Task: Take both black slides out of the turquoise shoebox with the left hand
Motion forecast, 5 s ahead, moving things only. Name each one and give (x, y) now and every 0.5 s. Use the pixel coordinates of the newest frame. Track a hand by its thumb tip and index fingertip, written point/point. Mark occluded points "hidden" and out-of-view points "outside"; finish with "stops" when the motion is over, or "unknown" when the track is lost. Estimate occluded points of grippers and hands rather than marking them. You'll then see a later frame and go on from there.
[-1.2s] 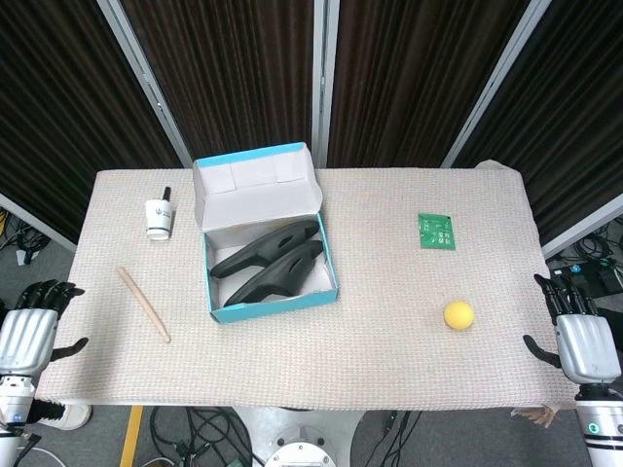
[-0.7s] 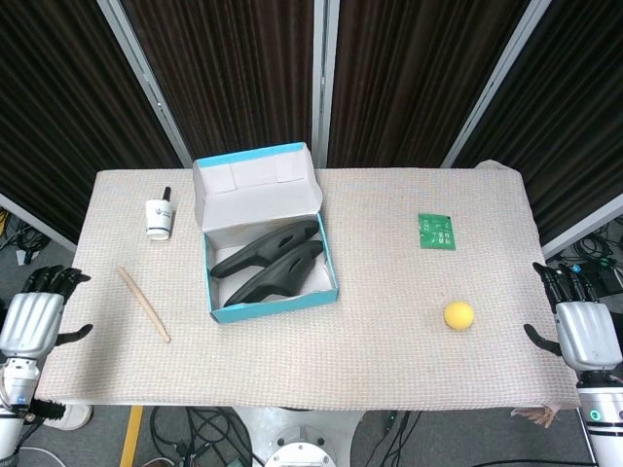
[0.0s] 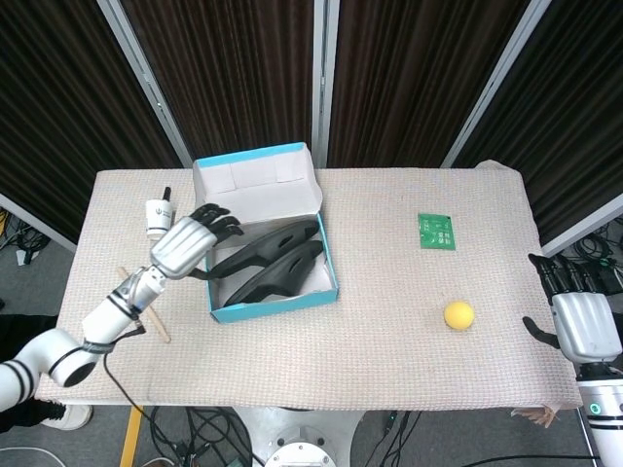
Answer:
black slide: (276, 274) (276, 274) (276, 274) (276, 274) (277, 274) (278, 276) (279, 268) (280, 253) (320, 292) (350, 338) (366, 358)
left robot hand: (210, 276)/(242, 233) (264, 279)/(292, 242) (257, 284)/(291, 239) (252, 287)/(280, 244) (253, 289)/(288, 238) (256, 287)/(295, 236) (254, 277)/(286, 235) (248, 261)/(268, 232) (292, 297)/(314, 270) (334, 339)/(360, 311) (357, 345)/(385, 294)
right robot hand: (524, 318)/(530, 255) (531, 322)/(536, 259) (531, 323)/(536, 261) (530, 324)/(535, 261) (531, 325)/(538, 262) (532, 325)/(539, 262) (533, 324)/(540, 261) stops

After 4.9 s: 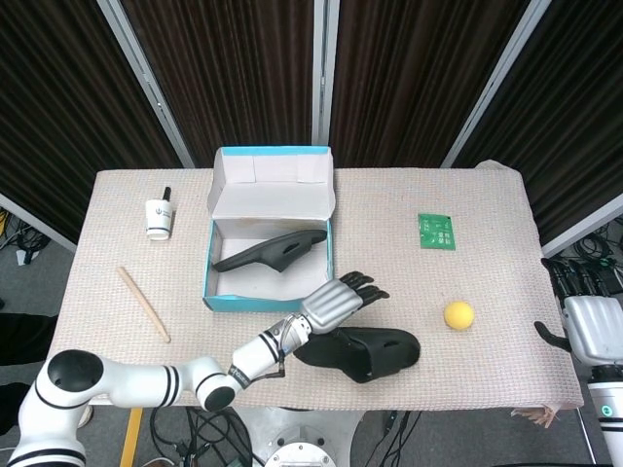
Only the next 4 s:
black slide: (357, 353) (390, 372) stops
black slide: (274, 251) (274, 251) (274, 251) (274, 251) (275, 250) (281, 246) (290, 259) (311, 314) (312, 323)
left robot hand: (356, 346)/(388, 296) (345, 329)/(362, 273) (285, 274)/(299, 222) (252, 268)/(261, 235) (254, 266)/(263, 241) (247, 265)/(263, 238) (247, 275)/(269, 248) (275, 318)/(293, 293) (284, 331)/(312, 288)

